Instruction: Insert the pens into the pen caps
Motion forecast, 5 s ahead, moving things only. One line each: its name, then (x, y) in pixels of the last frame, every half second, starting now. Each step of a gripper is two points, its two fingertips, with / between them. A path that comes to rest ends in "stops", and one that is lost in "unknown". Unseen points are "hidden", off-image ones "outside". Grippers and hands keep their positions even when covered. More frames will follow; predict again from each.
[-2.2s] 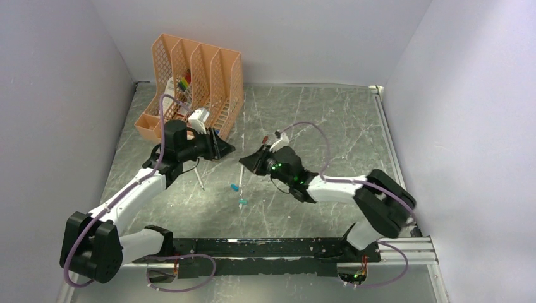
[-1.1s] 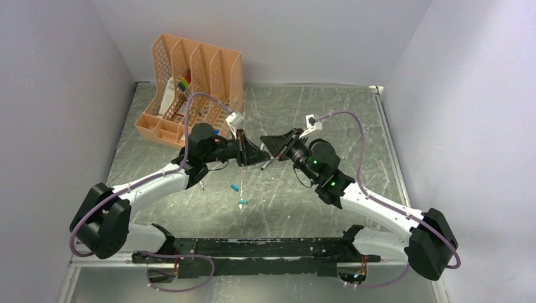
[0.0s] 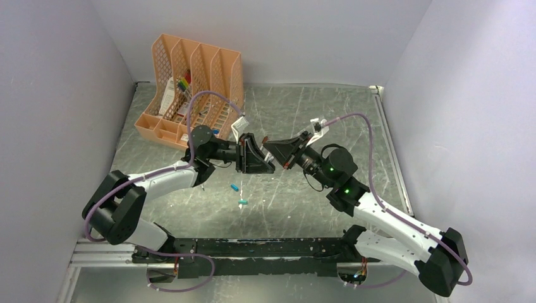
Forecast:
white pen with teal tip: (266, 157) (268, 161) (269, 161) (242, 138) (235, 138) (229, 138) (224, 139) (224, 140) (225, 141) (227, 142) (252, 155)
teal pen cap: (243, 202) (243, 202) (243, 202) (243, 202) hidden hidden hidden hidden hidden hidden (271, 141)
robot's left gripper: (275, 168)/(274, 171) (276, 159)/(277, 162) (276, 162)/(276, 163) (254, 142)/(254, 142) (230, 136)/(231, 136) (229, 139)/(229, 139) (229, 140)/(229, 140) (229, 141)/(230, 141) (229, 142)/(229, 142) (232, 143)/(232, 143) (257, 153)/(257, 154)
robot's right gripper: (266, 142)/(267, 142) (268, 144)/(269, 144) (270, 143)/(271, 143) (274, 145)/(282, 141) (252, 200)/(260, 194) (237, 204)/(245, 195) (237, 204)/(244, 196) (239, 204)/(244, 198) (239, 200)/(240, 199) (248, 189)/(249, 188) (269, 140)/(270, 140)

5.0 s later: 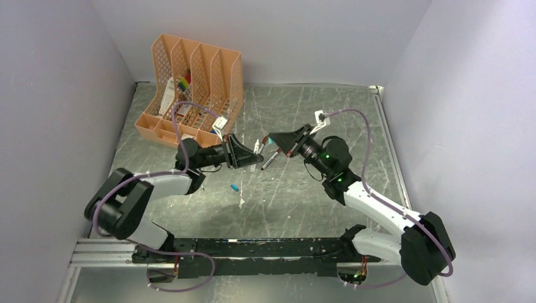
white pen with teal tip: (255, 156) (262, 156) (264, 156) stops
robot's left gripper: (262, 157)/(262, 157) (270, 159)/(270, 159) stops

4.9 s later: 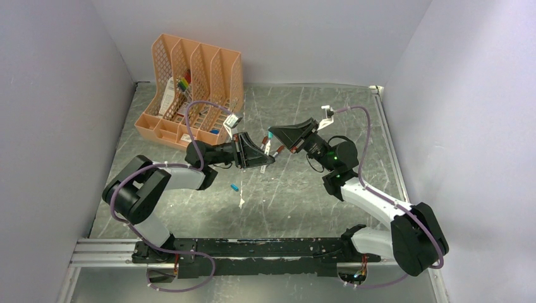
white pen with teal tip: (266, 157) (266, 157) (270, 153) (272, 152) (273, 151) (274, 147) (274, 154) (274, 156) (274, 157) (275, 157) (277, 153)
teal pen cap: (271, 135) (271, 136) (274, 135) (276, 134) (276, 133) (278, 131) (279, 141) (279, 144) (279, 145) (280, 145) (282, 141)
robot's left gripper: (274, 160)/(274, 160) (274, 160)/(274, 160) (278, 156)/(278, 156) (279, 153)/(279, 153) (279, 152)/(279, 153) (281, 149)/(282, 149) (282, 157)/(282, 158) (281, 161)/(281, 162) (281, 160)/(281, 161) (282, 160)/(282, 161) (285, 157)/(284, 157)
robot's right gripper: (271, 127)/(271, 126) (272, 129)/(272, 129) (274, 128)/(274, 128) (276, 129)/(277, 129) (276, 129)/(277, 129) (275, 136)/(281, 133) (277, 128)/(284, 123) (272, 131)/(277, 127) (272, 132)/(275, 129) (273, 133)/(274, 132) (276, 130)/(277, 129)

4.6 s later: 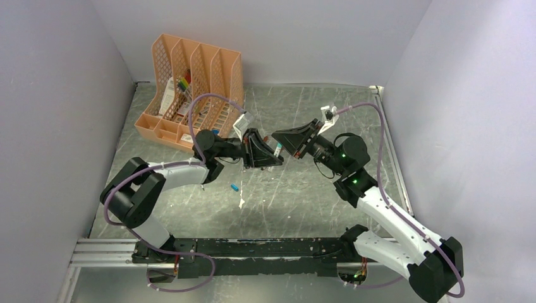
white pen with teal tip: (275, 157) (278, 152) (278, 149) (279, 147) (278, 146) (272, 146) (269, 142) (268, 140) (271, 140) (269, 148) (263, 157)
teal pen cap: (280, 145) (283, 140) (284, 139) (285, 137) (284, 135) (279, 135) (277, 133) (278, 131) (283, 129) (278, 138) (270, 147)
robot's left gripper: (282, 160)/(282, 161) (286, 155)/(285, 156) (286, 154)/(285, 155) (287, 151)/(287, 152) (285, 147)/(285, 148) (278, 149)/(278, 149) (276, 144)/(276, 145) (275, 147)/(274, 148) (273, 135)/(273, 135) (269, 154)/(270, 154) (262, 156)/(265, 158)
robot's right gripper: (273, 133)/(275, 132) (277, 128)/(278, 127) (277, 128)/(278, 127) (279, 125)/(281, 125) (279, 124)/(281, 124) (272, 127)/(274, 126) (270, 124)/(272, 123) (272, 126)/(274, 126) (314, 144)/(324, 145) (314, 162)/(325, 165) (313, 165)/(324, 167)

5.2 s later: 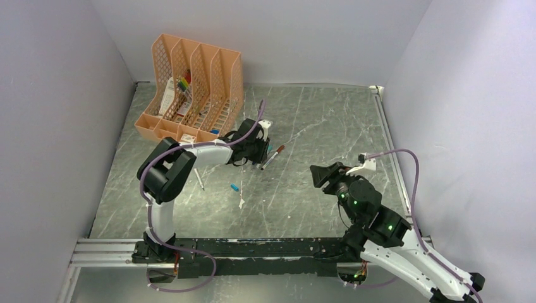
white pen with blue tip: (198, 177) (198, 177) hidden hidden hidden (225, 161) (226, 163) (229, 162) (232, 160) (236, 150) (237, 143)
robot's left gripper: (261, 155)/(266, 158) (228, 121)/(247, 124) (188, 141)/(204, 134) (171, 139)/(187, 130) (176, 139)/(190, 131) (198, 128)/(203, 130) (228, 137)/(230, 142) (231, 144)/(231, 150) (234, 152)/(234, 153) (233, 140)/(234, 141) (237, 138)/(238, 140)
robot's right gripper: (312, 166)/(324, 168) (269, 181)/(283, 178) (204, 185)/(218, 176) (193, 187)/(201, 180) (207, 182)/(208, 182) (232, 169)/(233, 168) (232, 171)/(233, 170) (236, 168)/(237, 167) (239, 166)/(240, 165) (252, 163)/(271, 156) (278, 142)/(278, 146)

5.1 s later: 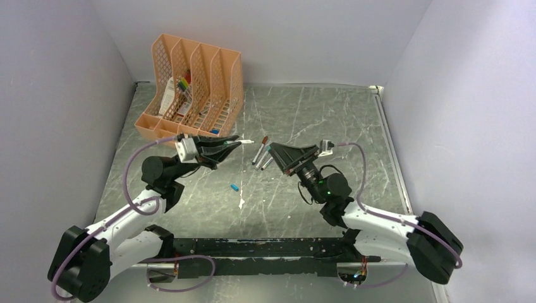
white pen with blue tip: (237, 142) (249, 148) (250, 146) (262, 143) (265, 145) (265, 146) (264, 151) (266, 155) (247, 138) (233, 133) (232, 139)
robot's left gripper: (238, 138)/(239, 140) (256, 143)/(257, 146) (259, 134)/(263, 144) (267, 128)/(270, 148) (273, 143)/(271, 155) (271, 153)/(270, 155) (271, 157)/(270, 157) (269, 159)/(269, 159) (257, 140)/(258, 141) (234, 132)/(234, 133) (236, 143)/(237, 143)
robot's right gripper: (272, 143)/(271, 148) (260, 134)/(254, 141) (262, 133)/(261, 133) (266, 134)/(267, 134) (266, 139)/(267, 138) (265, 142)/(266, 140) (262, 142)/(264, 140) (276, 131)/(286, 127) (281, 139)/(288, 138) (252, 184)/(253, 183) (255, 147)/(266, 142)

